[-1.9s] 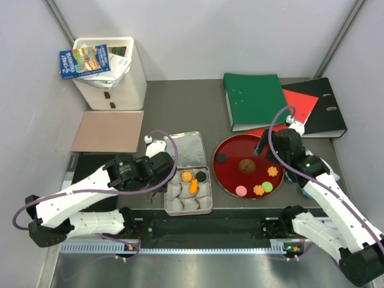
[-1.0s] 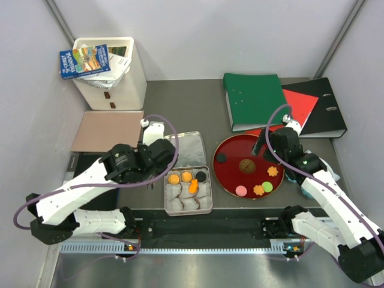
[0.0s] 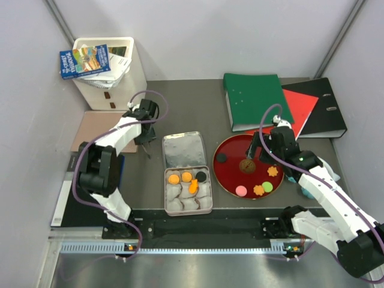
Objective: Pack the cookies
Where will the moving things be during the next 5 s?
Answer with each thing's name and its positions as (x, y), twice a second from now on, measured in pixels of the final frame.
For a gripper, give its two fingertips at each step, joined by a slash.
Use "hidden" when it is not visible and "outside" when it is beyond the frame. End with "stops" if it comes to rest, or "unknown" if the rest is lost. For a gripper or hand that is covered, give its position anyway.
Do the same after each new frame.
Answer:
pink tin lid with rabbit picture: (184, 151) (184, 151) (184, 151) (184, 151) (184, 151) (186, 150) (190, 150) (193, 144) (203, 124) (209, 122) (210, 125)
robot's left gripper: (140, 143)/(149, 141) (126, 149)/(145, 143) (154, 140)/(170, 136) (164, 149)/(177, 146) (162, 148)/(175, 145) (162, 152)/(173, 149) (168, 150)/(168, 150) (172, 140)/(172, 140) (180, 120)/(180, 120) (184, 121)/(184, 121) (184, 125)/(184, 125)
robot's right gripper: (247, 152)/(267, 157) (248, 152)/(268, 156) (246, 153)/(266, 157) (246, 153)/(266, 157) (246, 153)/(266, 157) (246, 154)/(266, 158) (246, 155)/(267, 158) (245, 147)/(265, 151) (235, 139)/(254, 142) (228, 124)/(244, 128) (223, 119)/(230, 121)

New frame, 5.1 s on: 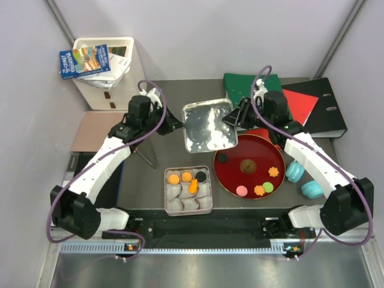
pink tin lid with rabbit picture: (210, 126) (212, 128) (219, 132) (225, 137) (221, 141) (220, 142) (220, 140) (222, 143) (217, 130) (204, 102) (198, 106)
robot's left gripper: (184, 125)/(184, 125) (174, 126)/(187, 119) (167, 124)/(179, 110) (185, 123)/(195, 109) (195, 133)/(206, 123) (198, 136)/(203, 132) (202, 135)/(204, 133) (206, 136)/(208, 134) (203, 122)/(204, 120) (189, 92)/(190, 91) (181, 92)/(181, 91)
robot's right gripper: (223, 119)/(227, 120) (227, 120)/(227, 120) (232, 110)/(232, 110) (234, 133)/(234, 132) (216, 145)/(216, 144) (215, 146)/(215, 145) (214, 147)/(215, 147) (214, 149)/(215, 145) (217, 150)/(225, 138) (227, 162)/(243, 148) (258, 135)/(275, 141)

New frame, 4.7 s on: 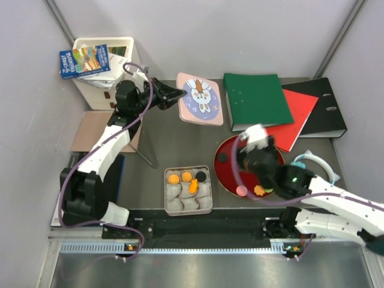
pink tin lid with rabbit picture: (200, 99) (196, 112) (206, 118) (210, 116) (216, 124) (218, 150) (213, 173) (206, 176) (205, 182) (202, 186) (199, 185)
robot's left gripper: (185, 92)/(186, 91) (182, 104)/(182, 104) (193, 111)/(193, 110) (193, 111)/(194, 110) (180, 116)/(189, 107) (148, 141)/(159, 132) (148, 160)/(148, 160) (150, 172)/(150, 172) (152, 176)/(152, 176) (157, 177)/(157, 177) (157, 177)/(157, 177)
robot's right gripper: (241, 152)/(262, 146) (239, 129)/(247, 139) (233, 110)/(229, 121) (218, 114)/(218, 117) (223, 113)/(223, 114) (224, 139)/(224, 139) (218, 161)/(218, 162) (213, 166)/(213, 166) (212, 172)/(212, 173) (207, 177)/(207, 178) (205, 173)/(207, 178)

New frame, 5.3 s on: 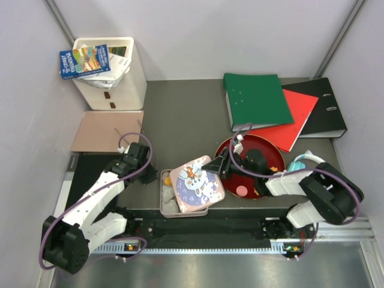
pink tin lid with rabbit picture: (197, 184) (197, 184) (199, 183) (192, 185) (185, 188) stops
robot's left gripper: (158, 177)/(158, 177) (158, 177)/(158, 177) (159, 177)/(159, 177) (160, 177)/(160, 177) (159, 177)/(159, 177) (153, 177)/(153, 177) (149, 165)/(150, 164) (159, 148)/(160, 148) (146, 162)/(146, 162) (144, 173)/(144, 173) (145, 174)/(145, 174)
robot's right gripper: (202, 167)/(205, 171) (206, 179)/(214, 182) (209, 179)/(217, 180) (205, 189)/(213, 188) (200, 190)/(208, 189) (202, 191)/(212, 189) (206, 179)/(206, 179) (210, 170)/(210, 170) (203, 146)/(203, 146) (207, 157)/(207, 157) (205, 166)/(205, 166)

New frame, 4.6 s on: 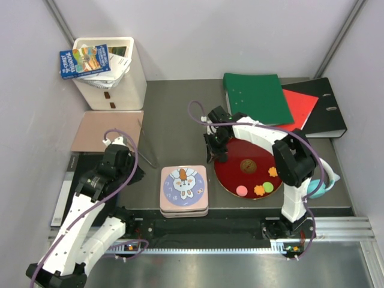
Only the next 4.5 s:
robot's left gripper: (144, 173)/(144, 173) (146, 175)/(146, 175) (147, 175)/(147, 175) (154, 170)/(154, 170) (176, 170)/(176, 170) (177, 179)/(177, 179) (176, 185)/(176, 185) (176, 185)/(176, 185) (171, 173)/(176, 170) (165, 160)/(172, 157)
robot's right gripper: (208, 163)/(208, 163) (204, 167)/(204, 167) (203, 167)/(203, 167) (207, 146)/(208, 146) (202, 176)/(202, 176) (199, 181)/(199, 181) (197, 186)/(197, 186) (198, 208)/(198, 208) (192, 169)/(195, 167) (211, 154)/(223, 148)

